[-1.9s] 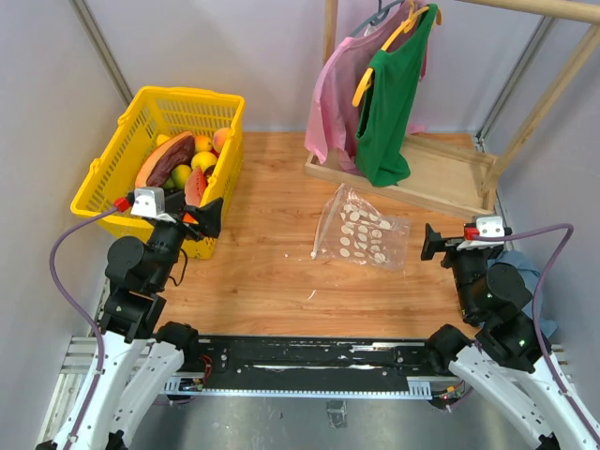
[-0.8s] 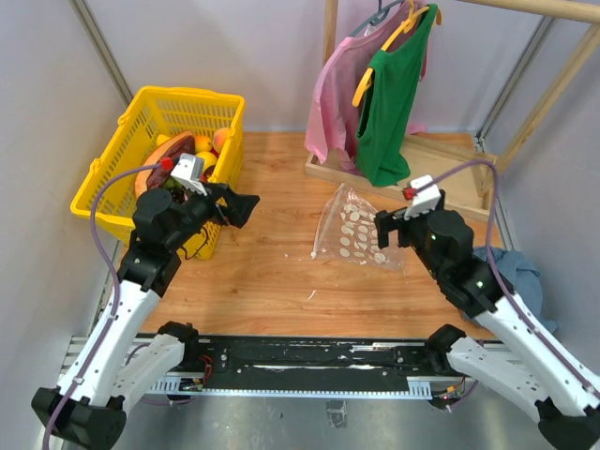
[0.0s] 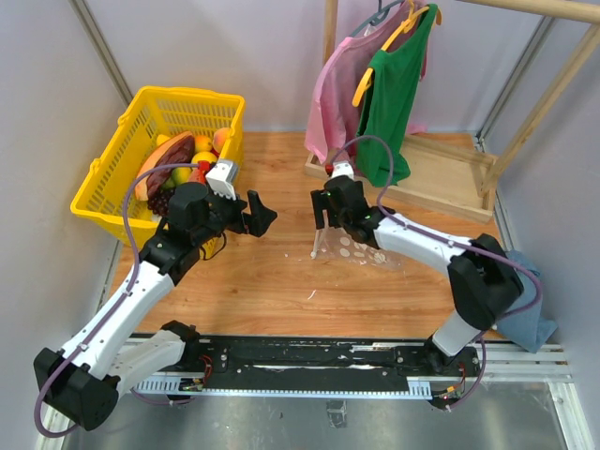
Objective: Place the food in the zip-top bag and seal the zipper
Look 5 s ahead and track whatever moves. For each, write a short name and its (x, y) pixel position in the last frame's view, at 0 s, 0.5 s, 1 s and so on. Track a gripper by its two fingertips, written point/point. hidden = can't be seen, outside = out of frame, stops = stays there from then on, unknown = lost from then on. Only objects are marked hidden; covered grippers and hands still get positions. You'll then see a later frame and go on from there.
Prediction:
clear dotted zip-top bag: (360, 233) (357, 229) (354, 226) (343, 226) (331, 228) (324, 230) (320, 232) (315, 229) stops
robot's left gripper: (249, 205)/(276, 213) (250, 206)/(277, 215) (256, 211)/(282, 216) (276, 220)/(297, 218) (289, 229)/(304, 225) (295, 229)/(300, 227) (302, 229)/(302, 229) (297, 226)/(297, 226) (298, 229)/(298, 229) (297, 231)/(297, 231) (278, 234)/(278, 234)
robot's right gripper: (319, 215)/(347, 209) (316, 224)/(330, 221) (324, 220)/(325, 220) (322, 231)/(322, 231) (311, 233)/(312, 233) (305, 235)/(305, 235) (300, 241)/(313, 230) (311, 237)/(331, 225) (318, 228)/(338, 217) (323, 221)/(335, 214) (352, 208)/(366, 203)

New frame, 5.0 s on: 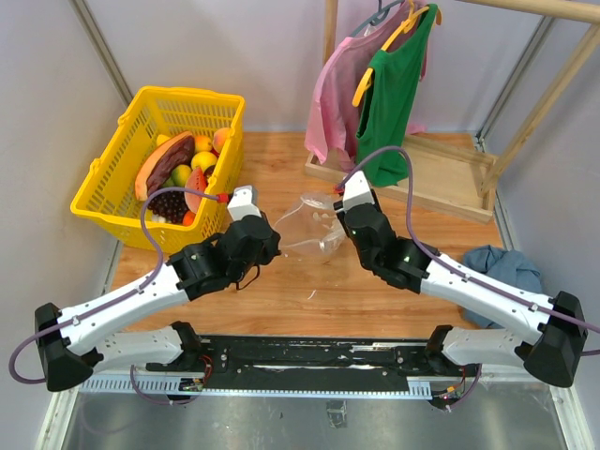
robot's left gripper: (278, 234)/(278, 234) (294, 230)/(294, 230) (294, 222)/(294, 222) (302, 221)/(302, 221) (304, 221)/(304, 221) (300, 225)/(300, 225) (300, 222)/(300, 222) (301, 222)/(301, 222) (298, 226)/(298, 226) (301, 228)/(301, 228) (293, 229)/(293, 229)
robot's right gripper: (351, 208)/(365, 203) (323, 219)/(346, 205) (334, 212)/(354, 201) (326, 212)/(341, 203) (318, 211)/(320, 210) (314, 210)/(316, 208) (311, 233)/(326, 221) (315, 232)/(336, 217) (334, 219)/(350, 210) (317, 231)/(338, 217) (335, 217)/(347, 211)

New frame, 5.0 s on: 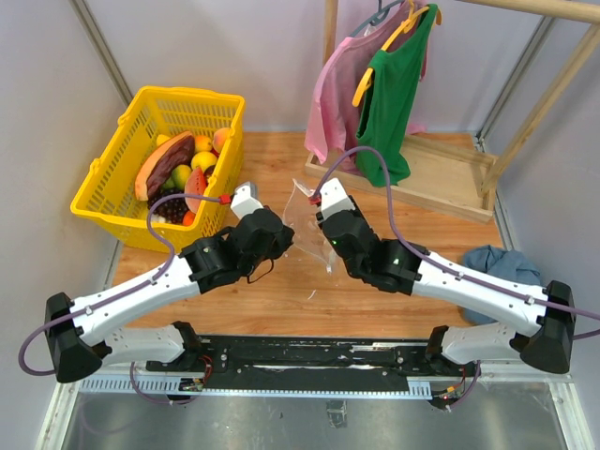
clear dotted zip-top bag: (312, 226) (330, 227) (335, 221) (342, 218) (345, 217) (345, 217) (344, 217) (344, 217) (342, 217) (338, 217) (334, 216)
watermelon slice: (196, 190) (196, 190) (196, 190) hidden (196, 190) (196, 190) (196, 190) (196, 189) (194, 177) (199, 167) (274, 206)
robot's left gripper: (292, 230)/(292, 230) (290, 230)/(290, 230) (307, 229)/(321, 228) (251, 186)/(277, 180) (170, 176)/(201, 159) (177, 190)/(206, 175) (185, 204)/(212, 191) (192, 206)/(210, 197) (180, 186)/(199, 176) (182, 176)/(202, 166) (264, 203)/(281, 202)
robot's right gripper: (337, 216)/(348, 210) (369, 202)/(370, 202) (354, 210)/(355, 209) (356, 208)/(357, 208) (356, 210)/(357, 209) (355, 210)/(356, 209) (352, 211)/(353, 210) (352, 210)/(353, 210) (349, 210)/(350, 210) (345, 210)/(346, 210) (340, 208)/(341, 208)

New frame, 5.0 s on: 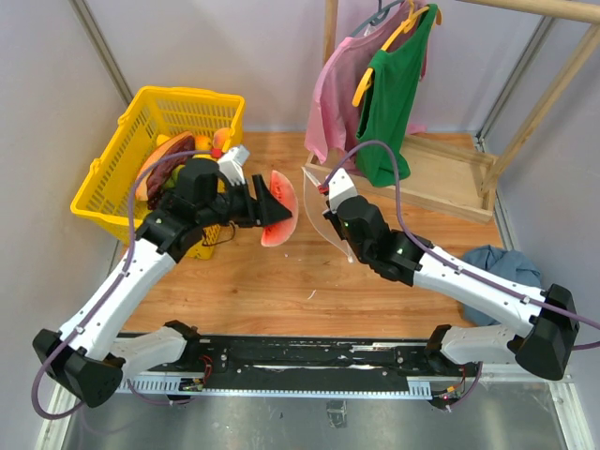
clear dotted zip-top bag: (334, 216) (327, 223) (326, 224) (329, 228) (330, 230) (330, 231) (333, 233) (333, 234) (331, 235) (328, 238) (324, 243)
watermelon slice: (280, 209) (305, 232) (307, 234) (302, 228) (300, 229) (297, 232) (296, 234) (295, 238) stops
robot's left gripper: (274, 214)/(290, 213) (303, 239)/(319, 238) (302, 244)/(318, 241) (295, 236)/(311, 231) (296, 236)/(313, 232) (290, 243)/(308, 244) (291, 240)/(309, 240) (292, 244)/(309, 244) (292, 245)/(309, 244) (286, 241)/(304, 237) (286, 243)/(306, 237)
robot's right gripper: (340, 208)/(340, 207) (331, 214)/(332, 214) (323, 222)/(324, 221) (317, 228)/(318, 228) (318, 233)/(319, 232) (319, 229)/(319, 228) (311, 238)/(311, 237) (309, 240)/(309, 240) (307, 241)/(307, 240) (305, 246)/(305, 245) (301, 244)/(301, 244)

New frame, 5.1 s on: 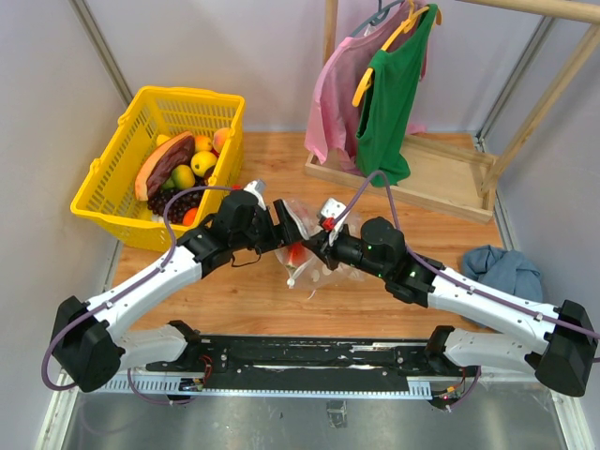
clear dotted zip-top bag: (323, 244) (321, 238) (321, 239) (321, 239) (318, 235) (314, 230) (315, 229) (317, 227) (319, 225) stops
watermelon slice: (298, 242) (313, 240) (319, 242) (324, 243) (316, 243) (307, 243) (307, 242) (311, 240) (314, 238) stops
robot's left gripper: (285, 243)/(306, 235) (279, 239)/(303, 232) (265, 239)/(290, 232) (283, 240)/(283, 240) (296, 217)/(296, 217) (289, 223)/(305, 220) (297, 222)/(297, 222) (305, 221)/(305, 221) (306, 218)/(306, 218) (299, 217)/(299, 217) (304, 218)/(304, 218)
robot's right gripper: (302, 242)/(302, 242) (313, 232)/(313, 232) (318, 231)/(318, 231) (322, 231)/(323, 231) (338, 213)/(341, 212) (333, 222)/(334, 221) (326, 220)/(327, 219) (329, 215)/(344, 206) (335, 207)/(353, 198) (338, 206)/(352, 199) (323, 209)/(326, 207)

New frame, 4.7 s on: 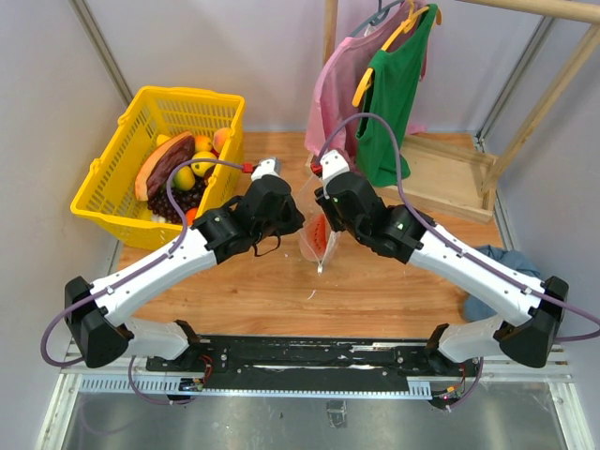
clear dotted zip-top bag: (319, 222) (318, 221) (315, 222) (319, 223) (328, 222) (339, 220) (351, 216) (347, 217) (339, 217) (336, 218) (333, 218)
watermelon slice: (315, 235) (316, 237) (310, 238) (314, 238) (324, 237) (337, 233) (350, 229) (348, 231) (343, 233) stops
robot's left gripper: (303, 217)/(303, 217) (306, 220)/(306, 220) (306, 218)/(306, 218) (302, 218)/(302, 218) (313, 221)/(313, 221) (299, 220)/(313, 218) (232, 188)/(260, 179) (168, 182)/(197, 162) (162, 197)/(188, 177) (171, 192)/(192, 176) (177, 196)/(199, 182)
robot's right gripper: (328, 208)/(336, 203) (318, 206)/(321, 204) (315, 210)/(330, 201) (339, 211)/(345, 208) (354, 200)/(355, 200) (348, 205)/(349, 204) (361, 196)/(362, 196) (361, 194)/(361, 194) (349, 199)/(350, 198) (342, 200)/(342, 199) (335, 203)/(336, 203)

